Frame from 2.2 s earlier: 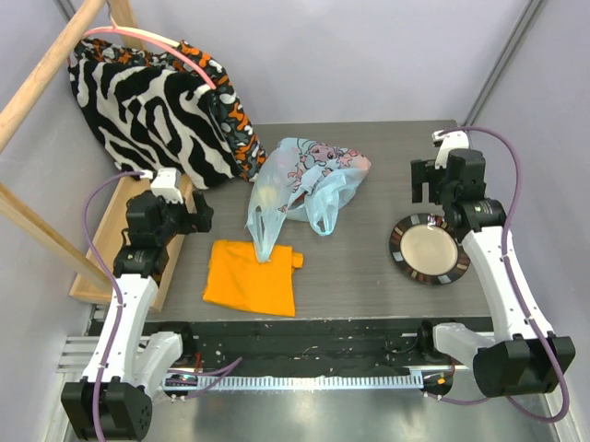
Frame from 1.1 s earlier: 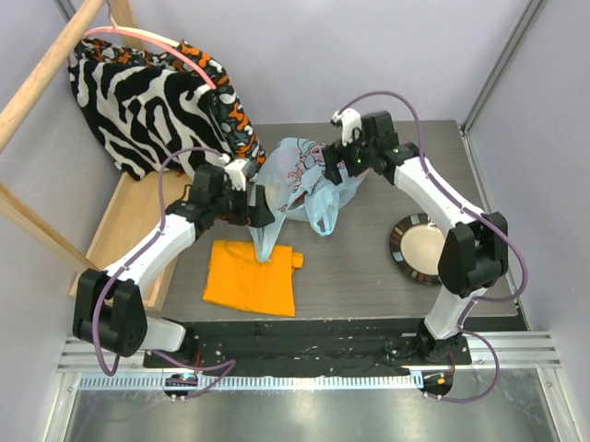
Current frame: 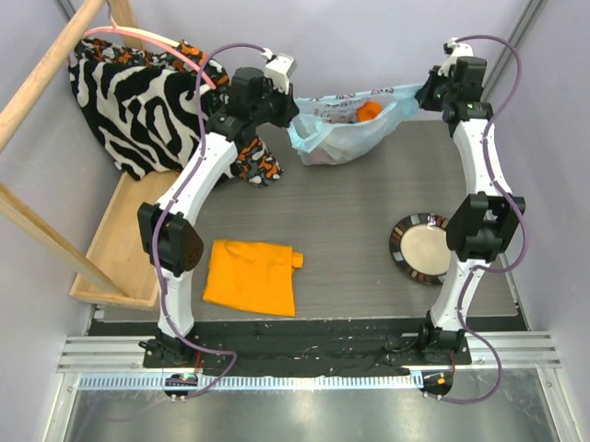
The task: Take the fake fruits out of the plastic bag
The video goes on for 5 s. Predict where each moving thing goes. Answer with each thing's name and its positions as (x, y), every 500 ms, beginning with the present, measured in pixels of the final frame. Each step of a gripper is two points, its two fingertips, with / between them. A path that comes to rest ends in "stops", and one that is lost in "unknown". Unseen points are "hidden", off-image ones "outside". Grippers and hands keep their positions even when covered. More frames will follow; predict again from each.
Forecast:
light blue plastic bag: (348, 126) (357, 168) (356, 170) (356, 170) (356, 170) (356, 168) (357, 167) (354, 171) stops
red lychee bunch: hidden (347, 187) hidden (345, 186) (345, 186) hidden (339, 172) stops
orange fruit: (369, 112) (392, 141) hidden hidden hidden hidden hidden (383, 142) hidden (390, 151) hidden
robot's left gripper: (299, 110)/(299, 110) (300, 200)/(317, 207) (289, 202)/(313, 211) (313, 227)/(337, 237) (319, 211)/(340, 226) (337, 234)/(341, 235) (325, 165)/(325, 165) (319, 161)/(319, 161) (317, 171)/(317, 171) stops
robot's right gripper: (416, 96)/(416, 96) (402, 195)/(421, 195) (361, 184)/(372, 172) (355, 184)/(368, 176) (370, 176)/(385, 168) (371, 172)/(385, 166) (354, 174)/(361, 170) (359, 227)/(366, 223) (342, 187)/(352, 181) (339, 190)/(346, 186) (344, 203)/(345, 203)

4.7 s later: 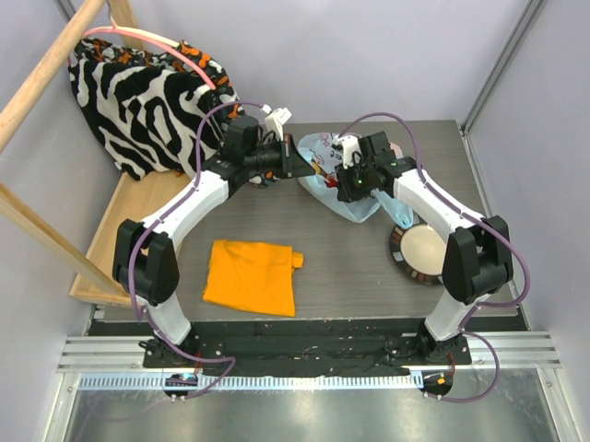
light blue plastic bag: (354, 175) (357, 172) (352, 176) (349, 179) (342, 177) (350, 176) (355, 176) stops
red lychee bunch: (336, 179) (339, 172) (338, 183) (336, 186) (332, 182) (340, 194) (368, 193) (457, 192) (436, 213) (415, 229) (416, 236)
yellow lemon: (314, 168) (315, 172) (312, 179) (310, 182) (308, 183) hidden hidden hidden hidden hidden hidden
robot's left gripper: (315, 170)/(315, 170) (308, 180)/(308, 180) (297, 195)/(297, 195) (296, 200)/(296, 200) (298, 199)/(298, 199) (306, 186)/(306, 186) (313, 168)/(313, 168) (313, 168)/(313, 168) (308, 168)/(308, 168) stops
robot's right gripper: (340, 198)/(343, 196) (355, 186)/(357, 185) (370, 196)/(376, 194) (352, 200)/(366, 193) (349, 186)/(359, 181) (341, 172)/(342, 172) (363, 171)/(363, 171) (456, 165)/(456, 165) (450, 200)/(450, 200) (413, 205)/(414, 205) (429, 214)/(430, 214)

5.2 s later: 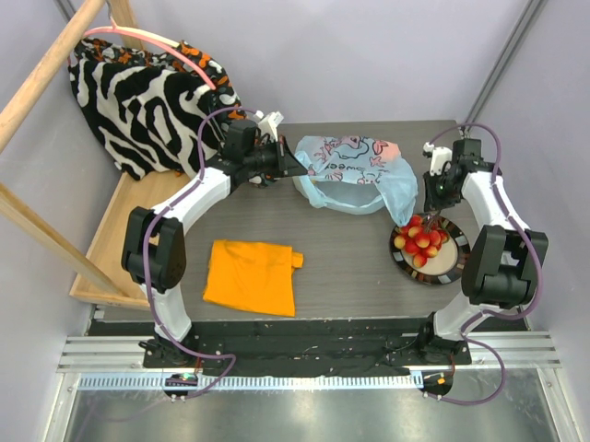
light blue plastic bag: (356, 175) (356, 175) (354, 177) (344, 178) (333, 182) (330, 184) (324, 187) (323, 187) (320, 188) stops
yellow lemon: hidden hidden (310, 178) (305, 176) (297, 183) (297, 182) hidden hidden hidden (292, 175) (359, 184)
orange fruit: (388, 152) (388, 152) hidden hidden (378, 159) (374, 161) (368, 165) (366, 165) (362, 167) hidden (363, 169)
robot's left gripper: (306, 171)/(306, 171) (305, 173)/(309, 172) (305, 181)/(305, 181) (299, 188)/(299, 188) (296, 202)/(296, 202) (295, 205)/(295, 205) (295, 205)/(295, 205) (295, 205)/(295, 205) (294, 205)/(294, 205) (292, 183)/(292, 183) (293, 181)/(293, 181)
robot's right gripper: (426, 209)/(427, 209) (416, 182)/(438, 178) (338, 182)/(343, 179) (310, 182)/(324, 177) (295, 192)/(312, 188) (294, 194)/(304, 192) (284, 201)/(292, 199) (277, 201)/(285, 199) (278, 203)/(279, 203) (299, 200)/(299, 200) (364, 200)/(364, 200)

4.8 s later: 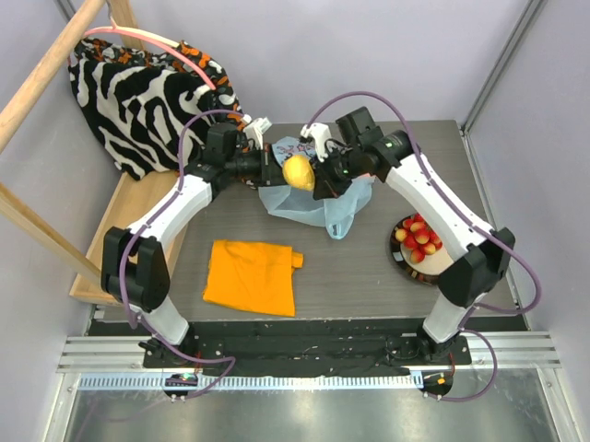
light blue plastic bag: (316, 185) (319, 183) (319, 182) (319, 182) (319, 182) (319, 182) (319, 183) (319, 184) (322, 188) (317, 198) (305, 201)
yellow lemon: (299, 172) (420, 196) (468, 234) (459, 226) (455, 226) (461, 236) (462, 236) hidden hidden hidden (462, 236)
orange fruit: (363, 169) (363, 169) (363, 169) (363, 169) (363, 169) (363, 169) (363, 169) hidden hidden hidden (351, 174)
robot's left gripper: (293, 180)/(293, 180) (295, 177)/(295, 177) (297, 172)/(297, 172) (294, 179)/(294, 179) (292, 183)/(292, 183) (292, 183)/(292, 183) (295, 181)/(295, 181) (293, 179)/(293, 179) (288, 182)/(288, 182) (275, 219)/(275, 219) (262, 229)/(262, 229)
robot's right gripper: (316, 196)/(316, 196) (435, 211)/(435, 211) (477, 258)/(477, 258) (470, 247)/(470, 247) (459, 249)/(460, 249) (452, 259)/(473, 251) (419, 202)/(439, 185) (316, 193)/(319, 190) (323, 184)/(328, 182) (325, 196)/(331, 193) (289, 217)/(307, 205)

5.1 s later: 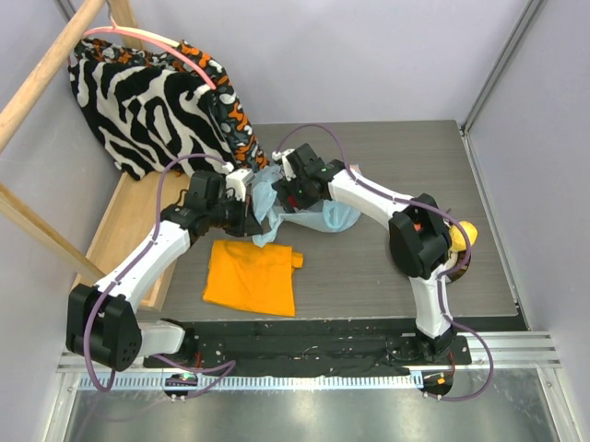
light blue plastic bag: (303, 201) (304, 195) (302, 196) (301, 196) (302, 194) (286, 188) (282, 189) (281, 190) (282, 190) (292, 191) (292, 196)
red apple: (290, 200) (277, 192) (272, 189) (270, 188) (273, 187) hidden (252, 188) hidden hidden hidden (259, 203)
orange fruit: (351, 174) (351, 174) hidden hidden hidden (318, 167) hidden (318, 164) hidden hidden (319, 173)
robot's left gripper: (262, 230)/(262, 230) (264, 231)/(264, 231) (264, 231)/(264, 231) (265, 230)/(265, 230) (267, 233)/(267, 233) (270, 229)/(270, 229) (263, 230)/(263, 230) (256, 236)/(256, 236) (263, 231)/(263, 231) (267, 223)/(267, 223) (251, 212)/(251, 212)
robot's right gripper: (288, 214)/(308, 201) (272, 202)/(293, 192) (275, 195)/(277, 194) (285, 204)/(288, 202) (263, 192)/(286, 182) (249, 189)/(266, 183) (270, 196)/(271, 195) (308, 208)/(308, 208) (315, 211)/(318, 207) (302, 203)/(303, 202) (342, 229)/(343, 228)

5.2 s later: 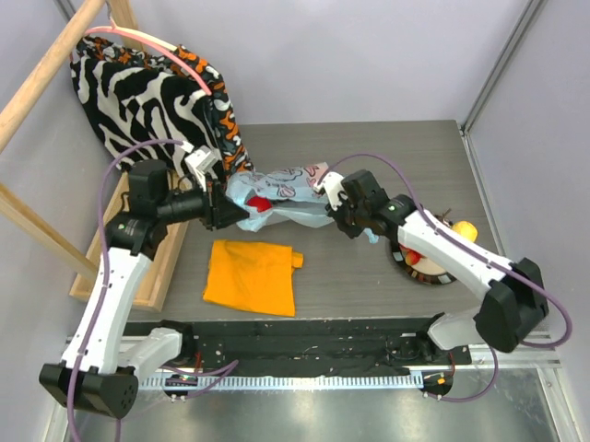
light blue plastic bag: (290, 198) (299, 202) (298, 203) (297, 203) (296, 203) (296, 204) (286, 202) (288, 204) (287, 211) (278, 212) (275, 217)
red apple: (259, 203) (264, 199) (263, 198) (260, 197) (260, 199) (260, 202) (263, 201) (261, 205) (258, 207) (255, 205) (248, 209)
robot's left gripper: (247, 210)/(250, 213) (252, 219)/(252, 219) (254, 216)/(254, 216) (254, 215)/(254, 215) (251, 224)/(251, 224) (252, 223)/(252, 223) (251, 220)/(251, 220) (243, 230)/(243, 230) (244, 227)/(244, 227) (242, 241)/(242, 241) (242, 241)/(242, 241)
robot's right gripper: (340, 227)/(341, 226) (300, 191)/(302, 190) (291, 202)/(291, 201) (276, 207)/(276, 207) (273, 199)/(273, 199) (263, 207)/(263, 207) (296, 191)/(296, 190) (337, 227)/(337, 227) (311, 214)/(312, 213) (249, 208)/(270, 191) (240, 216)/(262, 199)

